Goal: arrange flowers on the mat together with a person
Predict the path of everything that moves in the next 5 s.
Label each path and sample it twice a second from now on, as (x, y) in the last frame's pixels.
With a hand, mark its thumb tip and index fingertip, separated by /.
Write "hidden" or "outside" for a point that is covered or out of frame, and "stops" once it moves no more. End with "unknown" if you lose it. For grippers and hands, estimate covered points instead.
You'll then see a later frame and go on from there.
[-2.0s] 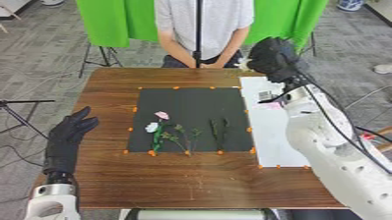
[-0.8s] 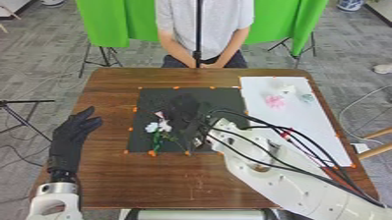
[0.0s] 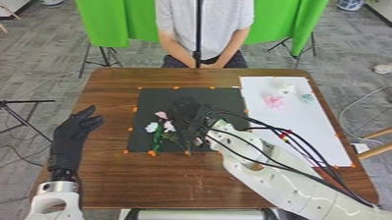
large pink flower: (274, 101) (274, 101) (274, 101) (274, 101) (274, 101) (274, 101) (274, 101) (274, 101) (214, 113) (194, 120) (196, 122)
right robot hand: (175, 125)/(170, 119) (174, 128)/(168, 120) (175, 123)/(169, 114) (202, 94)/(197, 80) (290, 42)/(300, 20) (308, 96)/(322, 83) (309, 109)/(322, 97) (300, 108)/(312, 96) stops
human hand on the left: (207, 65)/(209, 70) (207, 65)/(209, 70) (207, 65)/(209, 70) (207, 65)/(209, 70) (207, 65)/(210, 70) (213, 64)/(214, 69) (236, 64)/(235, 71) (270, 93)/(269, 100) (213, 103)/(209, 107) (195, 110)/(189, 115) (196, 110)/(190, 116)

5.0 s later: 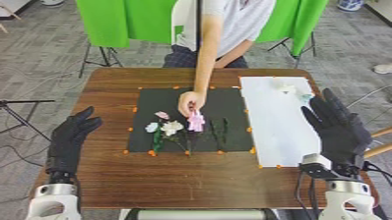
large pink flower: (196, 122) (191, 130) stops
small teal flower: (307, 98) (307, 98) (307, 98) (307, 98) (307, 98) (307, 98) (307, 98) hidden hidden hidden (273, 75)
right robot hand: (301, 107)/(314, 97) (302, 108)/(314, 97) (301, 108)/(312, 97) (307, 104)/(317, 87) (312, 100)/(321, 77) (296, 90)/(304, 78) (299, 93)/(309, 82) (301, 100)/(309, 90) (302, 104)/(306, 95) (301, 101)/(304, 93) (270, 78)/(272, 69)
human hand on the left: (196, 110)/(190, 116) (192, 117)/(186, 119) (252, 59)/(252, 67) (228, 64)/(228, 70) (205, 68)/(205, 73) outside outside outside outside outside outside

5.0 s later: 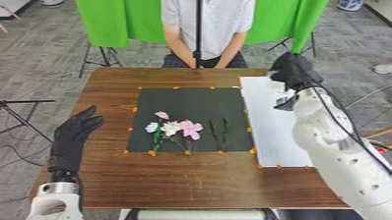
small teal flower: (273, 75) (228, 97) (224, 104) (219, 111) (218, 116) (218, 116) (219, 116) stops
left robot hand: (104, 119)/(96, 106) (105, 119)/(97, 105) (105, 119)/(97, 105) (105, 119)/(97, 106) (105, 119)/(97, 106) (106, 119)/(98, 106) (106, 119)/(98, 106) (107, 119)/(99, 106) (107, 120)/(99, 107) (107, 121)/(99, 108) (96, 110)/(85, 97)
right robot hand: (270, 78)/(272, 69) (227, 100)/(226, 91) (222, 107)/(222, 98) (217, 114)/(218, 105) (215, 117)/(216, 110) (217, 118)/(216, 109) (231, 103)/(228, 92) (263, 69)/(256, 55) (293, 63)/(299, 48) (314, 112)/(328, 101) (315, 119)/(326, 110)
human hand on the left: outside outside outside outside outside outside outside outside outside (206, 66)/(208, 71) (247, 51)/(246, 59)

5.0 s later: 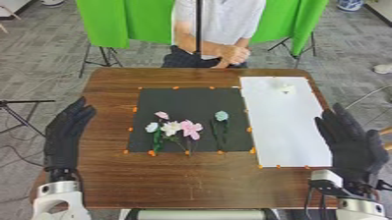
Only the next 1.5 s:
cream flower: (286, 89) (288, 92) (249, 122) (241, 128)
left robot hand: (96, 110)/(85, 97) (105, 109)/(95, 96) stops
right robot hand: (315, 119)/(326, 110) (311, 116)/(322, 106) (309, 111)/(316, 103) (305, 108)/(309, 101)
human hand on the left: (247, 51)/(246, 59) (285, 89)/(287, 96) (249, 115)/(242, 122) (239, 67)/(235, 75)

